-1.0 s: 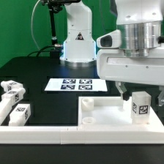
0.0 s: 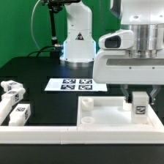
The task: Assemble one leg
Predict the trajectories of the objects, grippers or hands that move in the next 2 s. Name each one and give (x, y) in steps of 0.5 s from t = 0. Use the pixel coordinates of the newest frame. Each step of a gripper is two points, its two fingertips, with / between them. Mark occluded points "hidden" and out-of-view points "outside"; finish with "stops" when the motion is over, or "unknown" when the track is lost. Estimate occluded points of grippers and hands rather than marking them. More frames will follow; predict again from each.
white table leg with markers: (140, 109) (140, 109) (140, 109) (138, 109) (136, 109)
white square tabletop: (113, 112) (114, 113) (115, 113) (112, 112) (109, 111)
gripper: (131, 102)/(148, 103) (138, 101)/(149, 104) (143, 101)/(146, 105) (142, 102)/(141, 106) (142, 101)/(138, 108)

